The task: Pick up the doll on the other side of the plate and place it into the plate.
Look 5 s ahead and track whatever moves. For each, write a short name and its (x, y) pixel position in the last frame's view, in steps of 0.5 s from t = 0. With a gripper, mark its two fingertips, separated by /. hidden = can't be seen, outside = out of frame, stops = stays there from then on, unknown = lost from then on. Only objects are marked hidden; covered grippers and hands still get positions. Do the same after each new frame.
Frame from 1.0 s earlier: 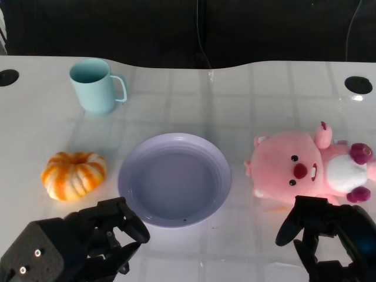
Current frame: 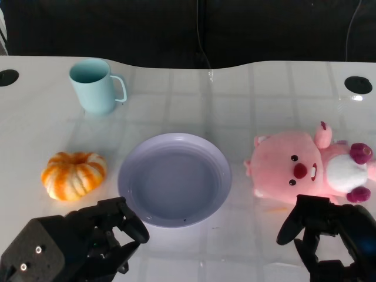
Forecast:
pink plush doll: (310, 169) (310, 169) (310, 169) (310, 169) (312, 159) (310, 153) (307, 152) (292, 146) (259, 131) (193, 131) (164, 182)
left gripper: (139, 243)/(146, 240) (142, 243)/(149, 241) (146, 246)/(153, 243) (146, 248)/(153, 244) (147, 247)/(154, 244) (151, 255)/(157, 251) (153, 263)/(160, 260) (149, 259)/(158, 258) (147, 256)/(157, 255) (156, 262)/(164, 259) (168, 266)/(175, 262)
right gripper: (295, 240)/(280, 243) (303, 223)/(291, 188) (327, 215)/(320, 146) (331, 213)/(324, 139) (331, 191)/(326, 143) (330, 176)/(324, 138) (325, 170)/(321, 142) (308, 161)/(310, 142) (279, 151)/(282, 129) (220, 143)/(218, 122) (194, 170)/(182, 153)

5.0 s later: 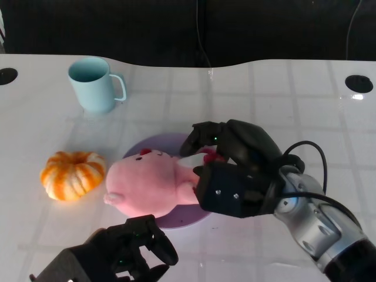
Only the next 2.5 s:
purple plate: (172, 180) (166, 178) (162, 179) stops
left gripper: (168, 266)/(175, 262) (169, 267)/(175, 263) (167, 264)/(174, 260) (157, 260)/(164, 256) (147, 260)/(155, 257) (143, 257)/(154, 256)
right gripper: (194, 170)/(182, 153) (201, 197)/(185, 138) (239, 212)/(219, 139) (269, 237)/(250, 191) (294, 255)/(271, 257) (303, 258)/(288, 264)

